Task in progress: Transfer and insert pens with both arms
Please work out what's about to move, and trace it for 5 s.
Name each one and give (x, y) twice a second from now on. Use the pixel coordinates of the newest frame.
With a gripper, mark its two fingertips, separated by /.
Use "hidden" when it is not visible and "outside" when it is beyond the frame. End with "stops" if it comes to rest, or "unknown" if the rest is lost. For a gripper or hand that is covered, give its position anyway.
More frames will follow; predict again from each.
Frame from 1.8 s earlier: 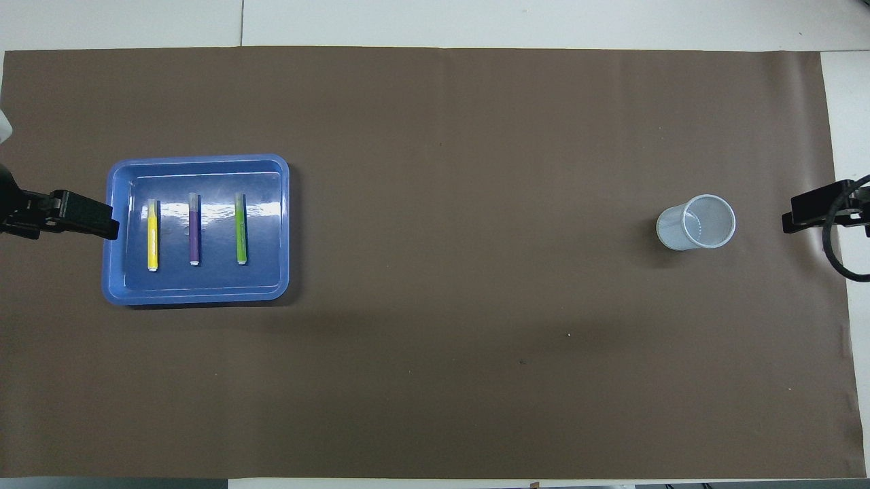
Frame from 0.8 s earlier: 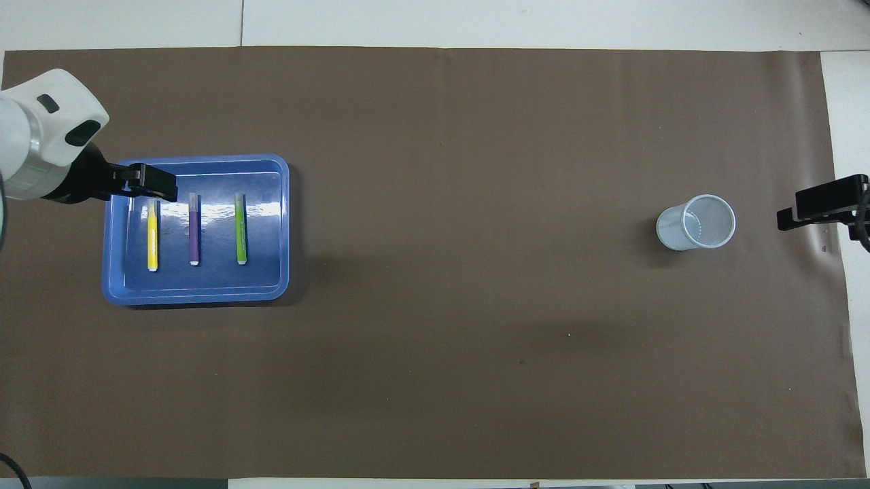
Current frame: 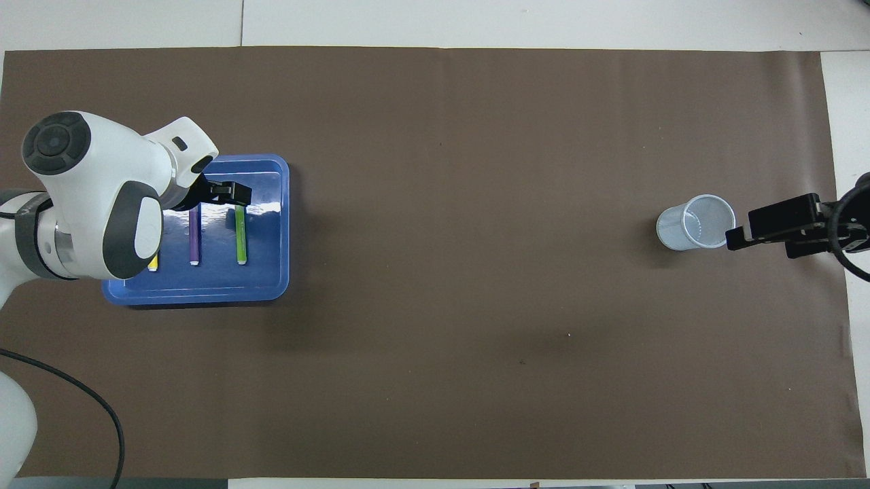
green pen: (241, 230) (241, 230) (232, 230) (220, 231) (245, 224) (351, 210) (430, 212) (464, 228) (472, 229) (480, 229) (486, 231)
robot's left gripper: (243, 198)/(195, 196) (255, 212)/(212, 210) (240, 210)/(231, 210) (222, 208)/(213, 208) (246, 203)/(238, 208) (345, 189)/(341, 198) (419, 199)/(417, 209) (452, 219)/(449, 229) (459, 219)/(456, 229) stops
robot's right gripper: (787, 249)/(731, 241) (752, 259)/(707, 247) (721, 273)/(689, 254) (686, 273)/(661, 244) (600, 266)/(578, 233) (552, 267)/(529, 234) (517, 260)/(493, 227) (509, 248)/(490, 216) (508, 247)/(489, 215) (492, 242)/(484, 230) (490, 241)/(485, 232)

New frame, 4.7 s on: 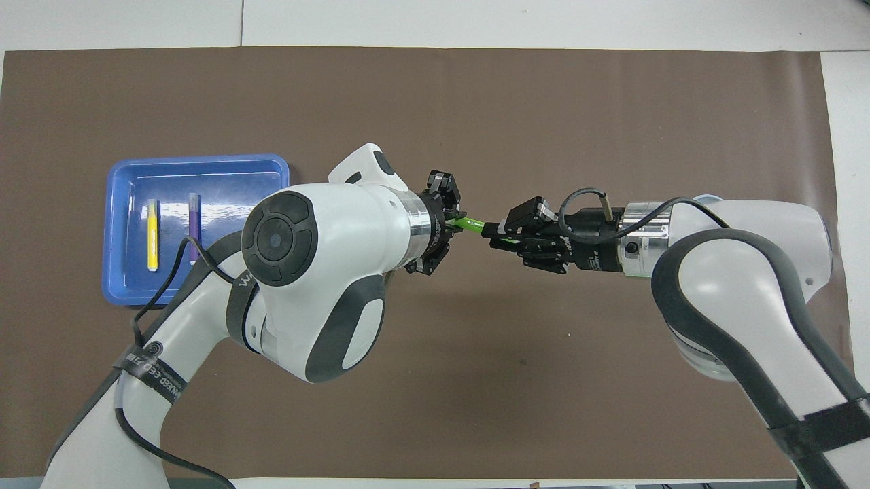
green pen: (484, 230) (488, 232) (581, 219) (703, 200) (715, 208) (707, 219) (699, 224) (697, 227) hidden hidden hidden
purple pen: (194, 230) (194, 230) hidden (194, 230) (194, 230) (194, 230) (195, 230) (212, 230) (280, 223) (371, 212) (452, 206)
robot's left gripper: (459, 213)/(457, 223) (462, 205)/(453, 234) (407, 178)/(373, 223) (315, 199)/(266, 212) (226, 203)/(177, 202) (216, 212)/(174, 211) (201, 213)/(193, 213) (200, 210)/(191, 212) (283, 204)/(275, 210) (381, 190)/(378, 200) (438, 194)/(436, 204)
robot's right gripper: (490, 241)/(485, 232) (492, 242)/(486, 234) (628, 220)/(617, 218) (740, 192)/(728, 200) (735, 204)/(724, 212) (731, 214)/(715, 225) (745, 196)/(698, 228) (642, 211)/(597, 218) (568, 218)/(536, 186) (537, 240)/(515, 204) (523, 247)/(501, 217)

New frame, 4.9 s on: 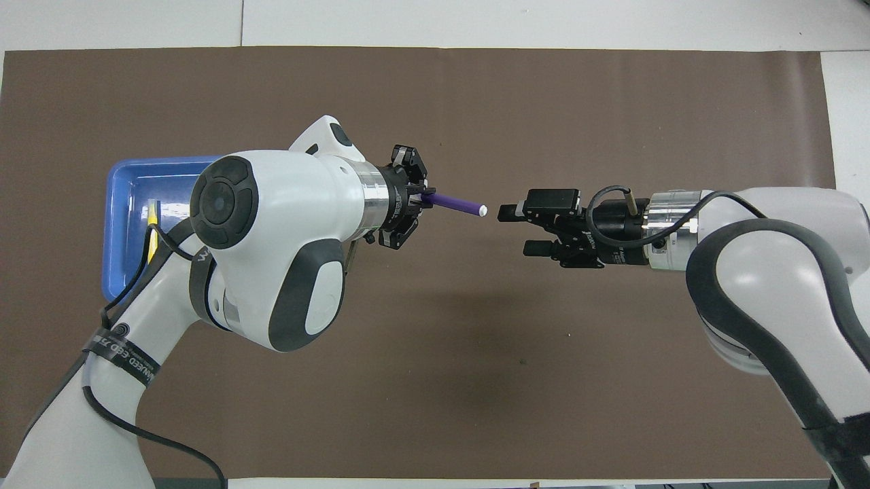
purple pen: (447, 202) (476, 221) (491, 230) (490, 228) (495, 226) (595, 215) (716, 198) (733, 208) (729, 216) (712, 231) (712, 231)
robot's left gripper: (430, 190)/(428, 200) (463, 211)/(461, 221) (471, 217)/(469, 227) (468, 213)/(466, 223) (459, 196)/(444, 235) (360, 174)/(324, 209) (238, 191)/(192, 200) (186, 209)/(140, 211) (168, 223)/(125, 223) (163, 226)/(152, 225) (159, 210)/(150, 211)
robot's right gripper: (524, 247)/(501, 215) (511, 245)/(493, 220) (509, 242)/(494, 221) (503, 236)/(498, 229) (521, 235)/(515, 228) (670, 213)/(660, 213) (765, 183)/(755, 191) (756, 200)/(747, 209) (755, 207)/(742, 219) (744, 187)/(706, 221) (607, 209)/(568, 203)

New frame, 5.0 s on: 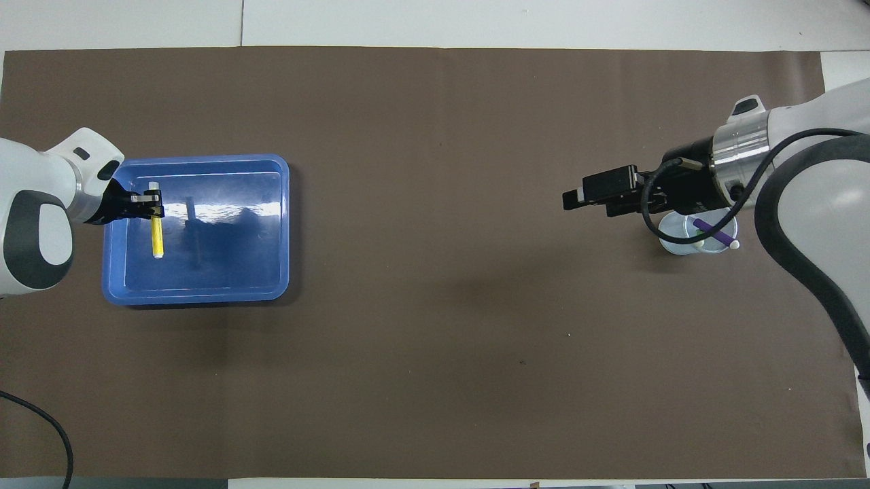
yellow pen: (156, 220) (249, 207) (350, 194) (431, 197) (470, 210) (482, 218) (486, 217) (487, 216) (487, 217) (617, 222) (703, 213)
robot's left gripper: (158, 211)/(150, 212) (233, 196)/(225, 202) (344, 177)/(341, 187) (423, 188)/(421, 198) (467, 201)/(465, 212) (469, 204)/(467, 215) (468, 204)/(466, 215) (466, 203)/(464, 214) (456, 206)/(436, 244) (367, 201)/(322, 237) (259, 200)/(208, 217)
robot's right gripper: (611, 208)/(571, 203) (536, 211)/(504, 173) (507, 228)/(479, 189) (510, 229)/(484, 191) (496, 235)/(474, 209) (497, 231)/(478, 210) (497, 228)/(483, 212) (493, 226)/(487, 219) (502, 227)/(495, 221) (630, 224)/(620, 223) (745, 203)/(735, 211)

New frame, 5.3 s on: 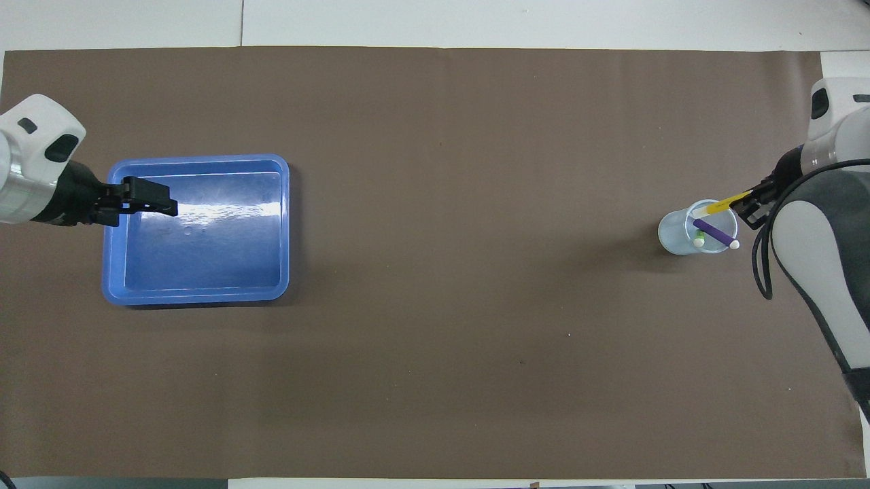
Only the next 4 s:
yellow pen: (727, 202) (725, 212) (719, 218) stops
robot's left gripper: (178, 206)/(124, 217) (110, 208)/(44, 214) (90, 228)/(18, 232) (96, 230)/(26, 229) (96, 230)/(25, 230) stops
robot's right gripper: (747, 199)/(737, 207) (747, 213)/(738, 222) (762, 202)/(734, 228) (816, 203)/(751, 236) (851, 220)/(776, 241) (851, 211)/(776, 230) (869, 217)/(792, 228) stops

